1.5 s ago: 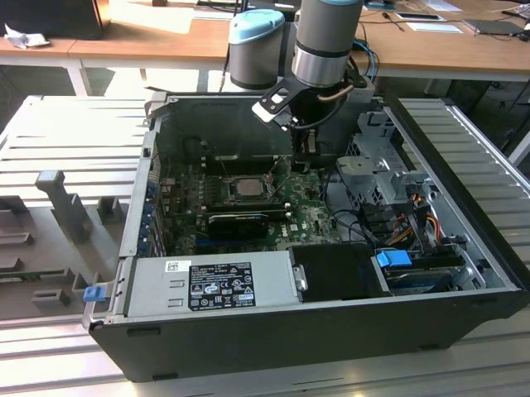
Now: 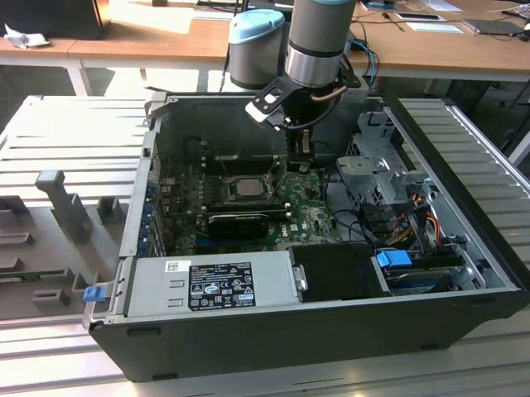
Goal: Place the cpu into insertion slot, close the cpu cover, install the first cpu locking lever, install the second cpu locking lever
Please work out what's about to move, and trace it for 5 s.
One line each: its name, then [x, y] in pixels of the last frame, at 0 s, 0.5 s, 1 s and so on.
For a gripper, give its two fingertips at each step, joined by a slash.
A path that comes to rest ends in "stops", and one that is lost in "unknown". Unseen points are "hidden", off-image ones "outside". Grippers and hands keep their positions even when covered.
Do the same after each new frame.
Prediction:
metal cpu cover: [277, 174] [276, 173] [275, 173] [274, 173] [273, 173] [273, 172] [272, 172] [272, 172] [272, 172] [269, 174] [261, 180]
gripper: [292, 172]/[292, 171] [291, 172]/[291, 171] [290, 172]/[290, 172] [289, 172]/[289, 172] [288, 172]/[288, 172] [287, 172]/[287, 172] [286, 172]/[286, 172] [285, 172]/[285, 172] [285, 172]/[285, 172] [283, 172]/[283, 172] [280, 172]/[280, 172]

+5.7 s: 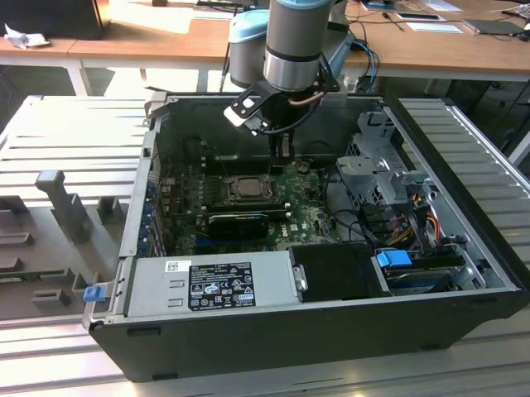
gripper: [276, 173]/[276, 173] [272, 176]/[271, 176] [263, 180]/[263, 180] [256, 180]/[256, 180] [252, 181]/[252, 180] [252, 180]/[252, 180] [252, 176]/[252, 176] [252, 172]/[252, 172] stops

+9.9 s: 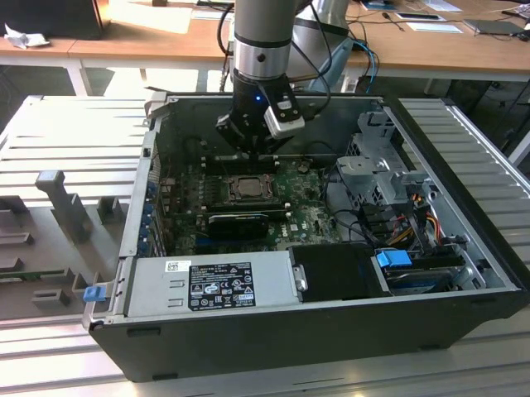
gripper: [253, 170]/[253, 170] [253, 170]/[253, 170] [253, 170]/[253, 170] [253, 170]/[252, 170] [247, 168]/[247, 168] [237, 168]/[237, 168] [234, 168]/[234, 168] [227, 168]/[227, 168] [211, 167]/[211, 167] [210, 160]/[209, 160] [211, 158]/[211, 158]

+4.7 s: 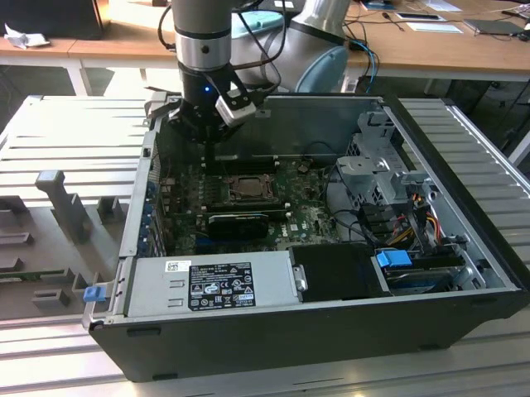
cpu locking lever: [222, 163] [223, 162] [227, 163] [232, 164] [237, 166] [243, 167] [245, 168] stops
gripper: [210, 160]/[210, 160] [213, 158]/[213, 158] [218, 158]/[218, 158] [228, 158]/[227, 158] [239, 158]/[238, 158] [244, 158]/[243, 158] [246, 163]/[246, 163] [247, 161]/[246, 161] [250, 164]/[249, 164] [253, 167]/[253, 167] [256, 169]/[256, 169]

